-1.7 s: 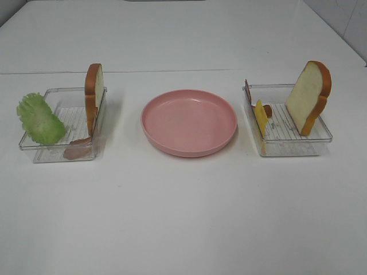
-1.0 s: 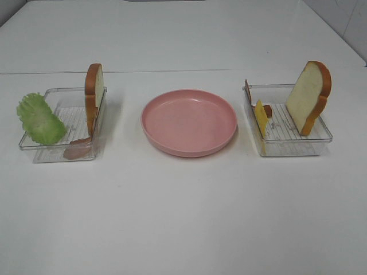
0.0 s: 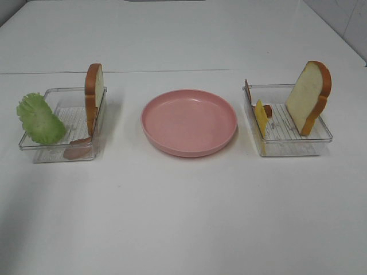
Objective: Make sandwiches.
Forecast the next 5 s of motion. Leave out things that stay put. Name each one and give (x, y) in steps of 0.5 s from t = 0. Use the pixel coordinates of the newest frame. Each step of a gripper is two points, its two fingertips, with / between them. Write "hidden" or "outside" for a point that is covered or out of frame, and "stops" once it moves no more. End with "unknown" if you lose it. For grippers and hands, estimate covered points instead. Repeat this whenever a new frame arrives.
white bread slice: (94, 97) (94, 97) (94, 97) (94, 97) (94, 97) (93, 98) (90, 95) (88, 70) (110, 30) (169, 57) (207, 100)
left gripper: outside outside (22, 56)/(85, 46) (46, 62)/(102, 55) (67, 81)/(117, 74) (74, 88)/(115, 84) (83, 74)/(99, 77) (79, 45)/(96, 49) (98, 1)/(114, 2) (156, 30)/(172, 31) (195, 74)/(209, 76)

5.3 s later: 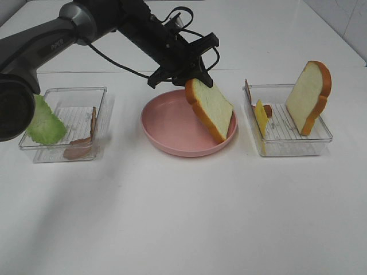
white bread slice: (209, 110) (200, 116) (190, 122) (186, 124) stops
left gripper: (197, 86)/(211, 87) (176, 81)/(204, 79) (156, 76)/(196, 71) (138, 47)/(186, 43) (92, 34)/(145, 34) (33, 59)/(89, 60) (5, 86)/(52, 85) (3, 105)/(53, 102) (8, 114)/(60, 109) (18, 109)/(47, 111) (27, 109)/(39, 112)

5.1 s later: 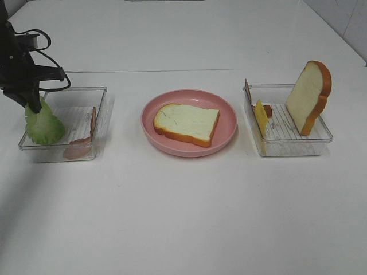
green lettuce leaf: (44, 121) (53, 85) (119, 43) (185, 46) (214, 83) (200, 111) (198, 118) (195, 119) stops
left gripper: (29, 109)/(37, 112) (44, 72)/(53, 76) (109, 32)/(116, 35) (176, 35)/(183, 37) (203, 72)/(210, 73) (185, 101)/(192, 103) (177, 107)/(196, 107) (156, 90)/(196, 87) (134, 54)/(183, 52) (107, 28)/(161, 30) (92, 43)/(148, 44)

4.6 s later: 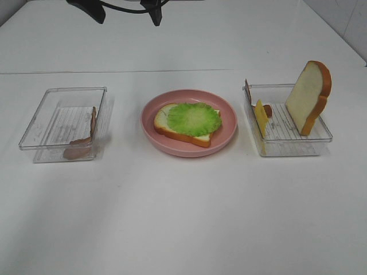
bacon strip: (84, 138) (84, 138) (84, 138) (84, 138) (84, 138) (84, 138) (84, 138) (84, 138) (84, 138) (88, 123) (109, 77)
left gripper: (102, 23)/(157, 25) (90, 48)/(146, 49) (79, 72)/(135, 72) (68, 97)/(124, 95) (72, 114)/(127, 113) (77, 123)/(130, 122) (81, 127)/(128, 124) (77, 129)/(118, 128) (86, 126)/(102, 127) (88, 109)/(93, 111) (102, 61)/(108, 61)

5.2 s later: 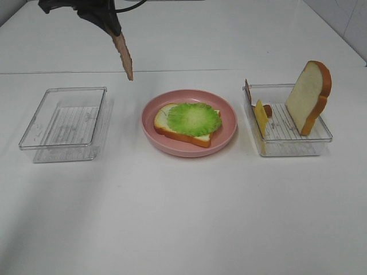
bacon strip: (122, 53) (177, 64) (217, 104) (205, 117) (196, 118) (190, 118) stops
left gripper: (113, 35)/(118, 36) (173, 49)/(178, 49) (214, 90)/(220, 88) (187, 107)/(193, 107) (171, 108)/(190, 108) (156, 96)/(192, 95) (135, 63)/(182, 61) (96, 37)/(151, 42) (31, 55)/(58, 61) outside outside

